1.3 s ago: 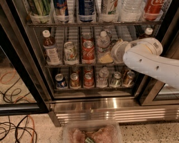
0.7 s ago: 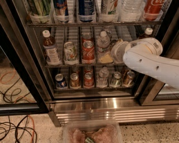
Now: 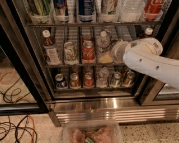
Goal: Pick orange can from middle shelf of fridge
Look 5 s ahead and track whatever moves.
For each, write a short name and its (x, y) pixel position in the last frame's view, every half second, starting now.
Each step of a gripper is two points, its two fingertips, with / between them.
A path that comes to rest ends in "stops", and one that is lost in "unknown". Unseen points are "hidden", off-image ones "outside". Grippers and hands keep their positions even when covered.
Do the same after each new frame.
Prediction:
robot gripper: (99, 60)/(120, 39) (100, 60)/(123, 39) (101, 61)/(125, 39) (104, 64)/(130, 41) (109, 74)/(141, 49) (112, 82)/(148, 57) (111, 86)/(148, 61) (110, 89)/(148, 65) (109, 89)/(149, 68) (108, 87)/(148, 71) (106, 84)/(146, 72)

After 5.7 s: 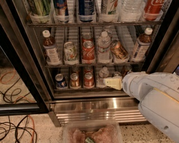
robot gripper: (104, 81)/(144, 72) (106, 80)/(142, 73) (111, 77)/(135, 74) (110, 76)/(134, 73) (109, 76)/(135, 73) (108, 75)/(136, 72) (107, 74)/(137, 71) (103, 75)/(142, 69) (102, 75)/(144, 69) (100, 73)/(142, 67) (96, 69)/(135, 62)

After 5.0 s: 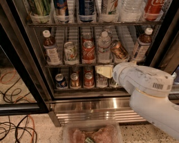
robot gripper: (96, 69)/(135, 62) (95, 68)/(129, 62) (94, 65)/(123, 60) (95, 61)/(121, 57) (95, 60)/(128, 57) (99, 64)/(134, 62) (101, 62)/(134, 62) (102, 58)/(133, 59) (100, 54)/(129, 55) (101, 54)/(130, 55) (103, 56)/(132, 56)

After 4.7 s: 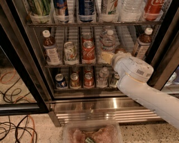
robot gripper: (101, 54)/(130, 54) (104, 57)/(132, 57) (107, 57)/(135, 57) (109, 55)/(137, 56) (110, 54)/(137, 55) (110, 53)/(136, 55) (110, 53)/(135, 54) (110, 53)/(134, 54) (111, 53)/(132, 55) (113, 53)/(127, 54) (113, 53)/(127, 54)

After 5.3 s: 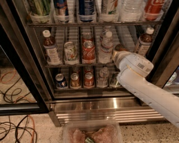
orange can: (121, 52) (122, 53) (123, 54) (123, 52) (130, 55) (139, 59) (140, 60) (146, 75) (149, 79) (147, 97) (146, 114)
robot gripper: (113, 53)/(127, 54) (114, 54)/(129, 55) (115, 54)/(130, 55) (115, 50)/(130, 51) (122, 51)/(138, 53) (131, 55)/(147, 56) (133, 56)/(149, 57) (138, 70)/(154, 71) (140, 75)/(157, 76) (140, 91)/(156, 93) (140, 108)/(155, 109)

